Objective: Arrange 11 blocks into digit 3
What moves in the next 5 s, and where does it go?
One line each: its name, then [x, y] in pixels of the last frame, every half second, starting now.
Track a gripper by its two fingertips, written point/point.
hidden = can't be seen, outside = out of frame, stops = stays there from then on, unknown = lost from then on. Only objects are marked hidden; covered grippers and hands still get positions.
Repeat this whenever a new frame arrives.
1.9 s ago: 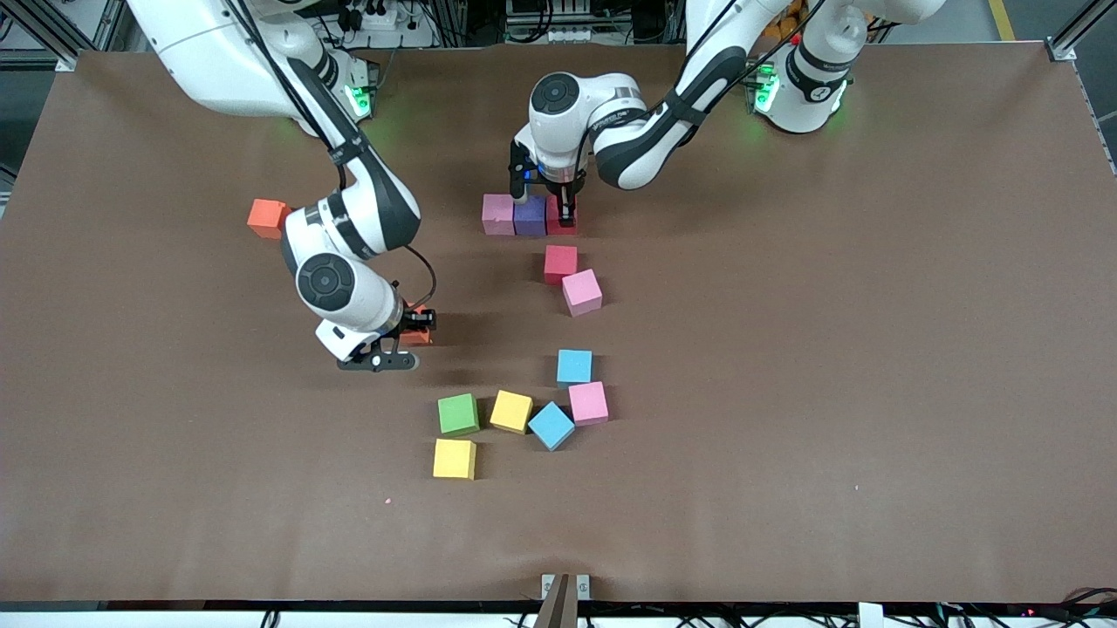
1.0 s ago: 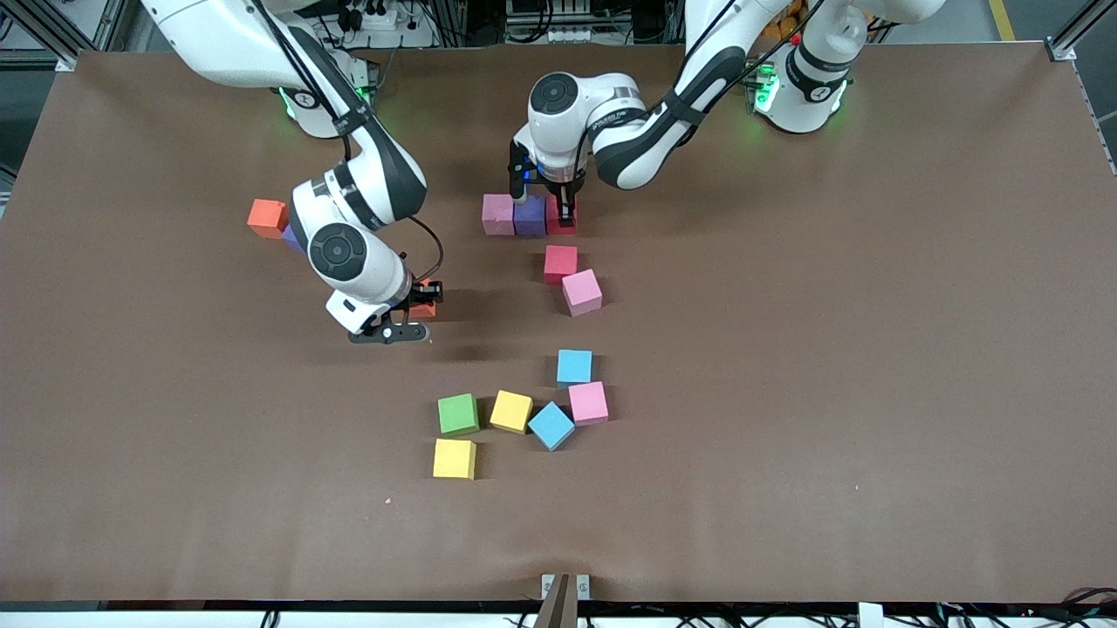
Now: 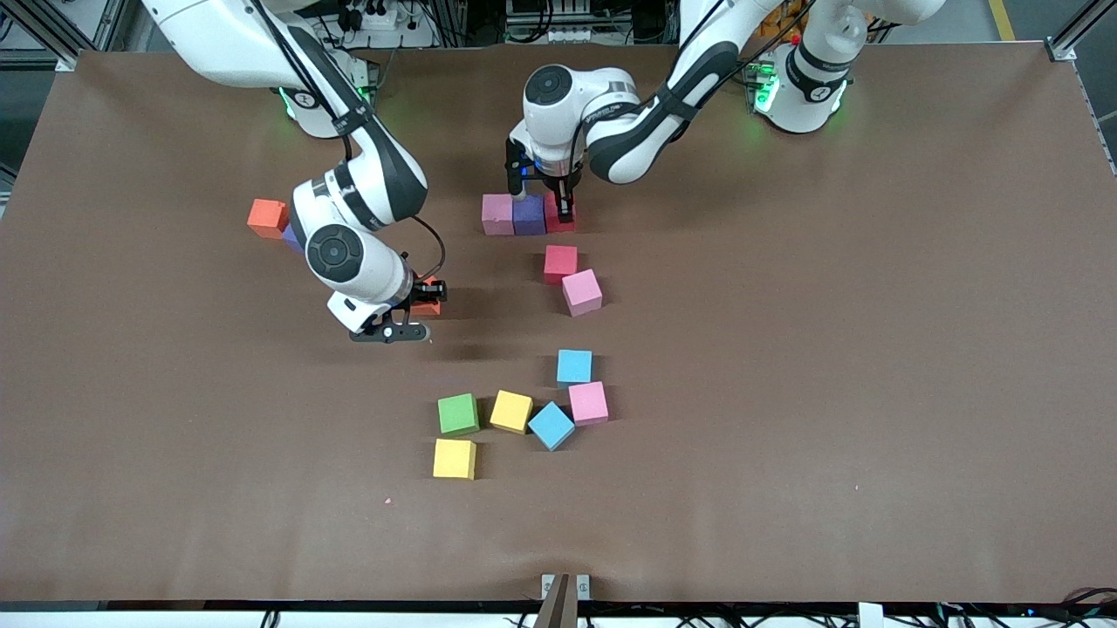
orange block: [426, 300] [429, 297] [429, 297] [439, 293] [456, 284] [468, 276] [479, 269] [489, 263] [493, 254] stops
robot's left gripper: [564, 197]/[566, 219] [564, 196]/[566, 221] [567, 189]/[570, 225] [567, 192]/[570, 228] [570, 190]/[573, 227] [581, 182]/[585, 221] [605, 183]/[614, 225] [625, 201]/[640, 244] [669, 239]/[700, 285] [687, 261]/[726, 305] [665, 250]/[702, 293]
robot's right gripper: [405, 300]/[434, 299] [409, 298]/[437, 297] [409, 298]/[437, 297] [415, 296]/[443, 295] [440, 285]/[468, 285] [446, 278]/[473, 279] [462, 268]/[489, 270] [475, 265]/[501, 267] [482, 259]/[509, 259] stops

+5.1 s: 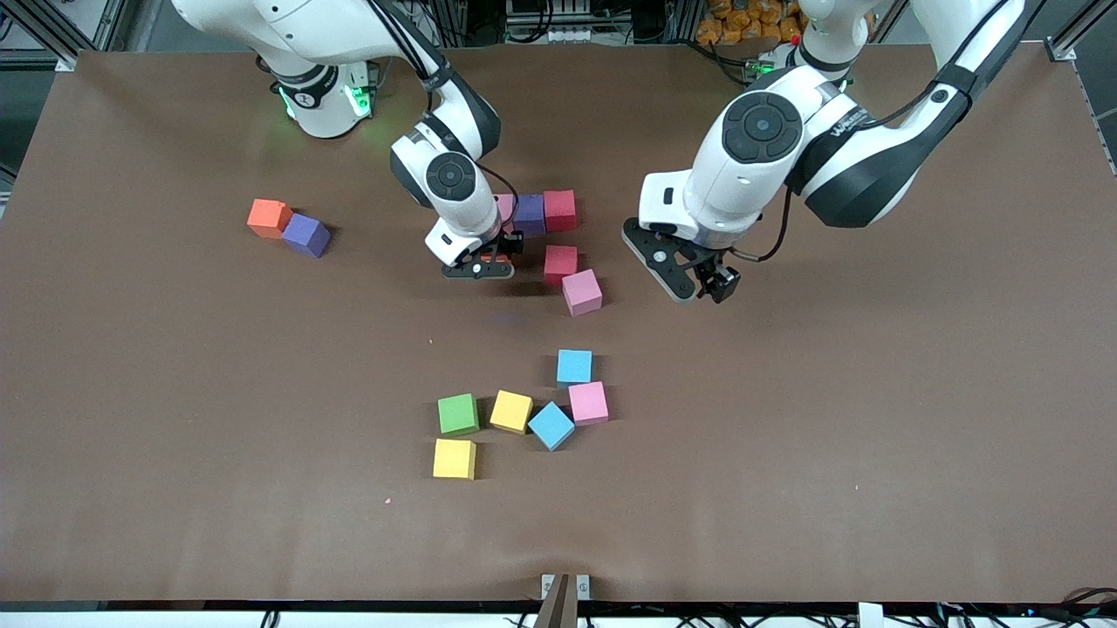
robot's right gripper: [481, 256]/[507, 255] [480, 255]/[507, 255] [475, 249]/[506, 249] [467, 246]/[510, 250] [458, 271]/[505, 276] [422, 351]/[469, 348] [420, 399]/[465, 386] [424, 416]/[469, 403] [437, 420]/[482, 405] [431, 423]/[471, 411] [427, 404]/[456, 396]

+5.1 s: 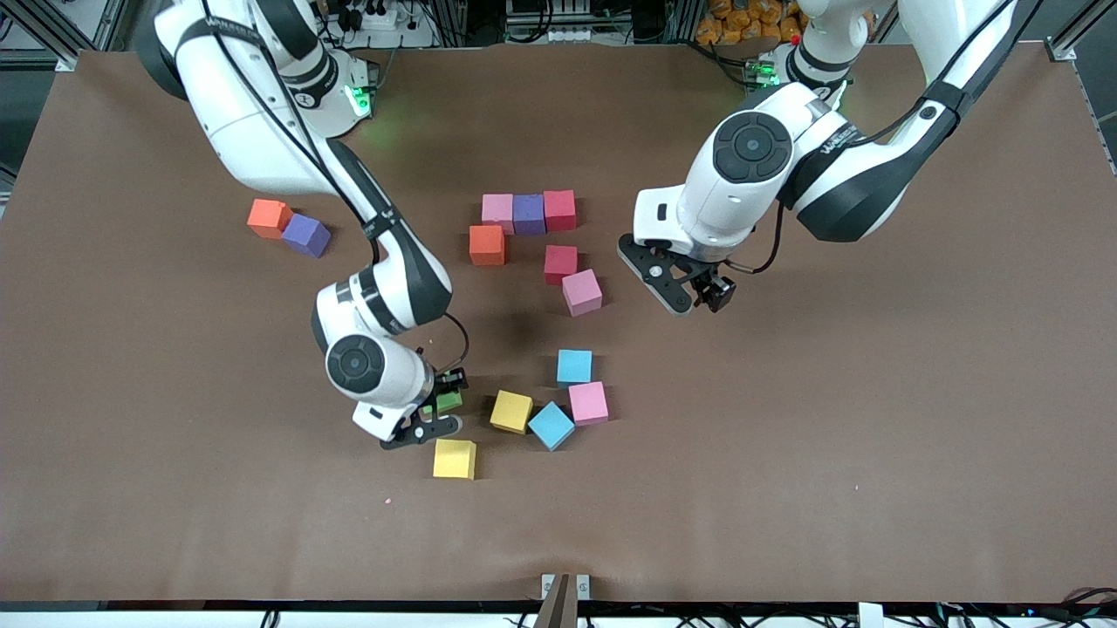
green block: [443, 396] [442, 342] [465, 297] [480, 282] [487, 276] stops
robot's right gripper: [426, 396]/[455, 388] [427, 340]/[455, 337] [451, 297]/[478, 296] [468, 280]/[495, 280] [471, 276]/[498, 275] [471, 273]/[498, 272] [460, 268]/[503, 267] [455, 282]/[501, 283] [440, 322]/[486, 325] [408, 377]/[454, 382] [340, 403]/[387, 405]

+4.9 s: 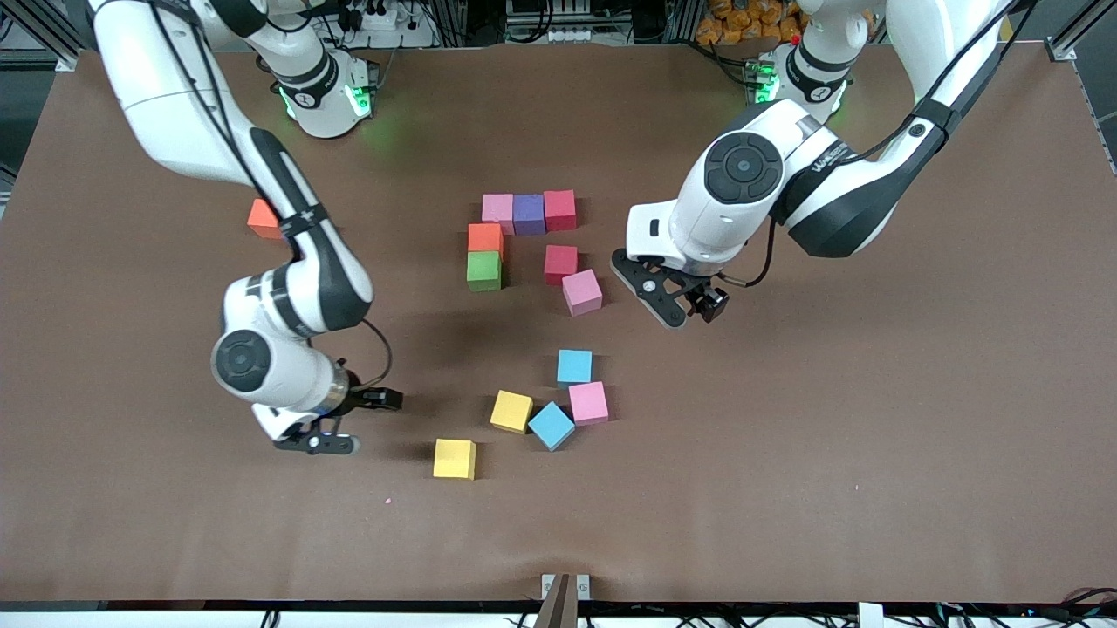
robot's left gripper: [651, 269]/[691, 310] [655, 271]/[694, 312] [660, 267]/[700, 307] [637, 285]/[676, 322] [616, 278]/[657, 312] [604, 272]/[648, 303] [608, 274]/[652, 305] [628, 290]/[675, 319] [641, 292]/[689, 320] [626, 279]/[669, 310] [599, 296]/[639, 325]
robot's right gripper: [348, 402]/[395, 405] [293, 405]/[342, 408] [274, 405]/[322, 411] [273, 405]/[321, 411] [275, 406]/[322, 412] [278, 412]/[325, 418] [265, 418]/[311, 423] [268, 421]/[314, 426] [271, 419]/[318, 423] [294, 393]/[340, 394] [294, 374]/[340, 372]

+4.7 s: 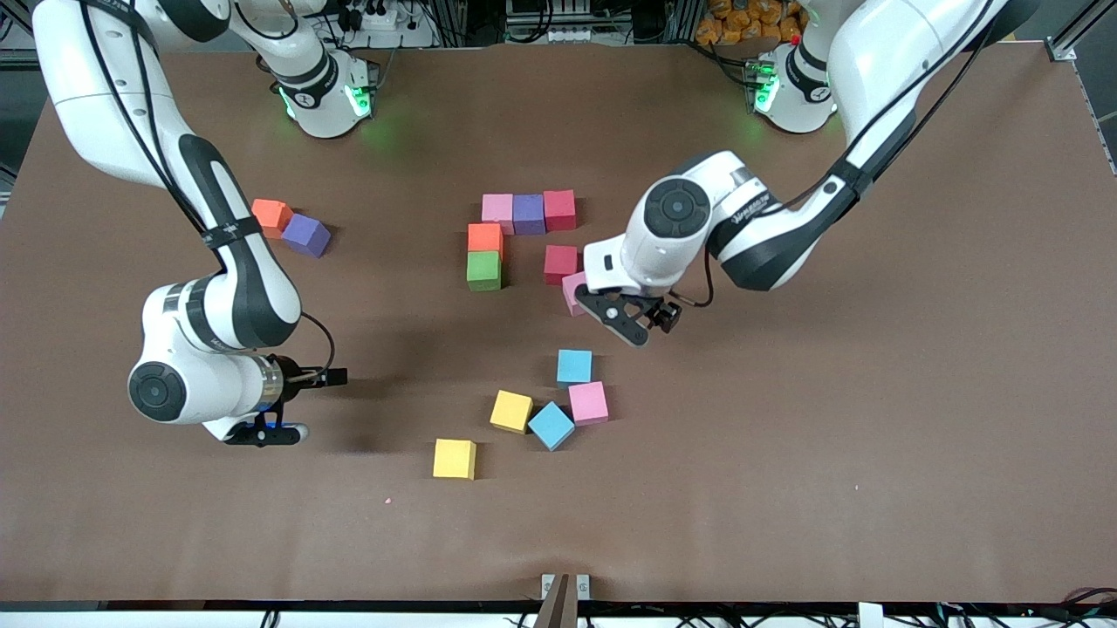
robot's left gripper: [609, 291]/[650, 322] [579, 289]/[618, 318] [567, 266]/[597, 301] [560, 253]/[580, 293] [544, 226]/[552, 268] [551, 233]/[552, 274] [556, 232]/[555, 272] [562, 239]/[559, 279] [566, 239]/[563, 278] [570, 245]/[568, 281] [569, 254]/[568, 279]
robot's right gripper: [296, 377]/[342, 376] [295, 374]/[341, 371] [289, 374]/[334, 372] [289, 375]/[335, 373] [316, 389]/[362, 385] [308, 392]/[355, 389] [308, 392]/[355, 388] [309, 392]/[356, 388] [318, 401]/[364, 397] [346, 419]/[393, 415] [324, 429]/[372, 426]

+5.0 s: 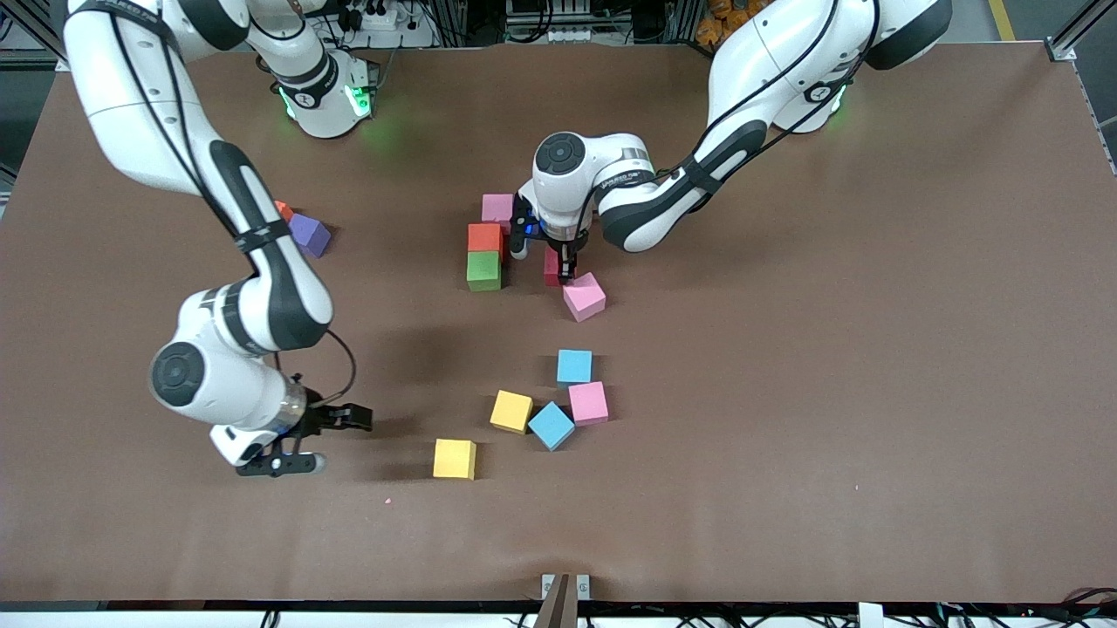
red block: [560, 265] [555, 267] [542, 269] [534, 270] [530, 271] [524, 272] stops
robot's left gripper: [569, 254]/[568, 279] [562, 255]/[562, 280] [550, 256]/[551, 281] [540, 258]/[541, 283] [536, 257]/[537, 282] [531, 257]/[533, 282] stops
robot's right gripper: [320, 430]/[367, 426] [279, 430]/[326, 422] [285, 427]/[331, 419] stops

